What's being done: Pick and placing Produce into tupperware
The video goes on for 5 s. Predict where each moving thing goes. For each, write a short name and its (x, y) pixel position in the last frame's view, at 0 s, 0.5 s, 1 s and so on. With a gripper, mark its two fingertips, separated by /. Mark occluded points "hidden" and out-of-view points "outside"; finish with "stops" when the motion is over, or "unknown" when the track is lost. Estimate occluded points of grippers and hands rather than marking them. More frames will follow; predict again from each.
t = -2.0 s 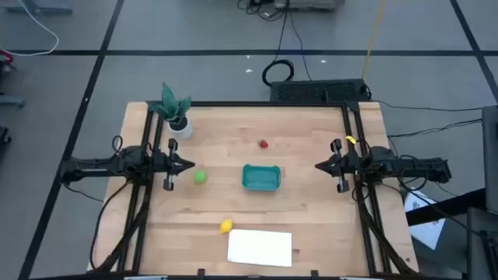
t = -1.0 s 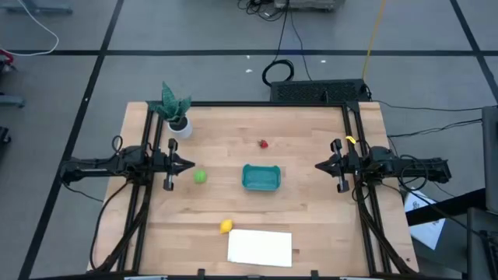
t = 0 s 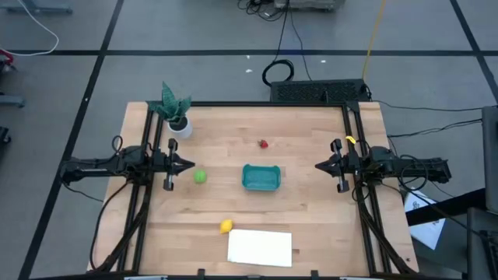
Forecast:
robot's left gripper: (195, 164)/(195, 165) (195, 164)/(195, 165) (195, 164)/(195, 165) (195, 164)/(195, 165) (195, 164)/(195, 165) (195, 164)/(194, 165) (193, 162)/(193, 163) (189, 158)/(189, 159) (192, 156)/(192, 157) (193, 148)/(193, 149) (200, 146)/(201, 147)
robot's right gripper: (316, 165)/(316, 165) (316, 165)/(316, 165) (316, 165)/(316, 165) (316, 165)/(316, 165) (316, 165)/(316, 165) (316, 165)/(316, 165) (316, 162)/(316, 162) (315, 154)/(315, 154) stops

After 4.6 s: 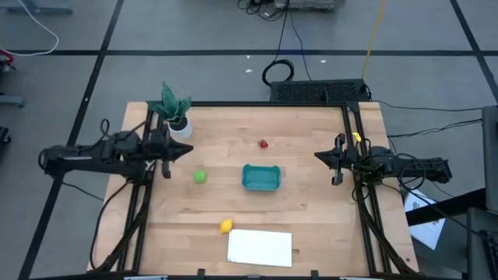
robot's left gripper: (195, 147)/(195, 147) (200, 146)/(200, 147) (201, 149)/(201, 151) (212, 145)/(210, 148) (219, 149)/(208, 161) (216, 156)/(199, 165) (204, 169)/(187, 175) (211, 170)/(194, 174) (209, 173)/(191, 177) (211, 174)/(194, 179) (214, 172)/(198, 177)

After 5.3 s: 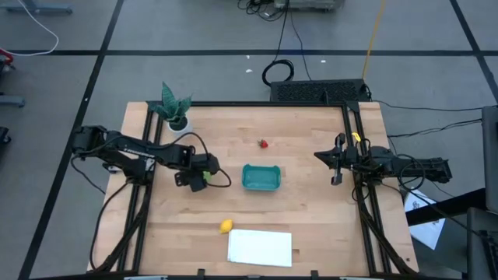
green lime: (205, 176) hidden (202, 177) (201, 177) (200, 177) (200, 177) (202, 175) (204, 174) (207, 172) (223, 163) (241, 153)
robot's left gripper: (215, 174)/(199, 181) (218, 178)/(205, 191) (216, 176)/(204, 190) (214, 173)/(202, 187) (212, 171)/(200, 185) (212, 170)/(200, 184) (210, 171)/(201, 183) (210, 173)/(202, 181) (214, 169)/(208, 179) (230, 164)/(226, 175) (245, 143)/(245, 153)

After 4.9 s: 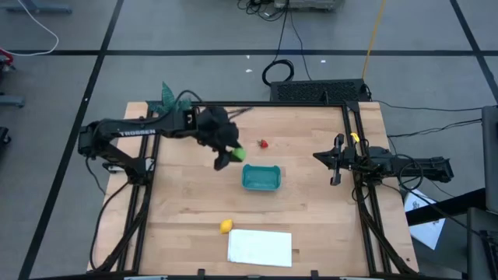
green lime: (238, 154) (252, 151) (266, 148) (262, 145) (258, 158) (257, 166) (259, 171) (259, 173) (259, 173) stops
robot's left gripper: (243, 148)/(243, 158) (260, 142)/(259, 150) (270, 147)/(268, 154) (266, 143)/(262, 152) (260, 159)/(253, 167) (261, 168)/(252, 175) (264, 170)/(254, 176) (264, 172)/(255, 178) (262, 173)/(253, 180) (258, 174)/(249, 181) (259, 174)/(248, 182)

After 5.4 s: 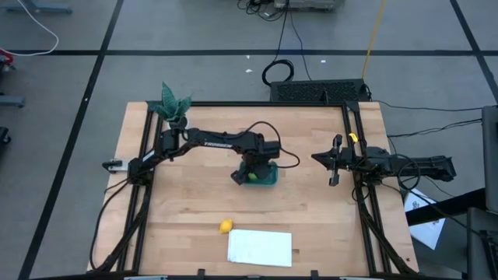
robot's left gripper: (259, 171)/(248, 180) (258, 171)/(248, 181) (259, 167)/(248, 179) (258, 160)/(248, 172) (248, 162)/(244, 167) (247, 167)/(246, 168) (247, 157)/(247, 157) (229, 164)/(229, 164) (225, 165)/(225, 165) (219, 156)/(219, 156) (215, 153)/(215, 153)

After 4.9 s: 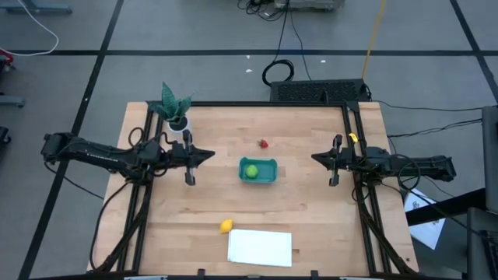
robot's right gripper: (312, 155)/(312, 155) (312, 155)/(312, 155) (313, 155)/(313, 155) (314, 153)/(314, 153) (314, 153)/(314, 153) (314, 153)/(314, 153) (316, 151)/(316, 151) (316, 151)/(316, 151) (311, 160)/(311, 160) (305, 151)/(305, 151) (290, 135)/(292, 130)

